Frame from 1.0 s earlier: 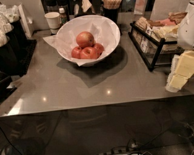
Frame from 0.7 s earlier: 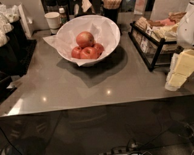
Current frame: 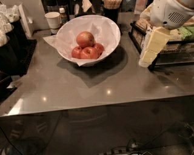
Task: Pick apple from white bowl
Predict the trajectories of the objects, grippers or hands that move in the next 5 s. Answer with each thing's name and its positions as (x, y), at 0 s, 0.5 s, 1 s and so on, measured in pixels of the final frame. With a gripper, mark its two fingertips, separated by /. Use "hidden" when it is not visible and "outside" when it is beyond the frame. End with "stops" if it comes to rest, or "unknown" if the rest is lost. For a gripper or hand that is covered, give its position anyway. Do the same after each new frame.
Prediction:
robot gripper with yellow fingers: (144, 64)/(149, 34) (136, 59)/(141, 29) (130, 56)/(135, 27) (116, 54)/(121, 27) (106, 53)/(111, 28) (97, 52)/(102, 29) (93, 51)/(99, 30) (91, 50)/(96, 31) (88, 50)/(92, 31) (85, 46)/(89, 29) (82, 47)/(87, 29)

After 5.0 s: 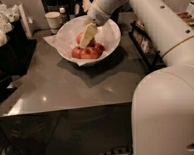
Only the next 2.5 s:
robot gripper with yellow fingers: (82, 47)/(87, 29) (81, 48)/(85, 31) (81, 50)/(85, 33) (82, 49)/(87, 33) (84, 48)/(88, 32) (85, 47)/(89, 32)

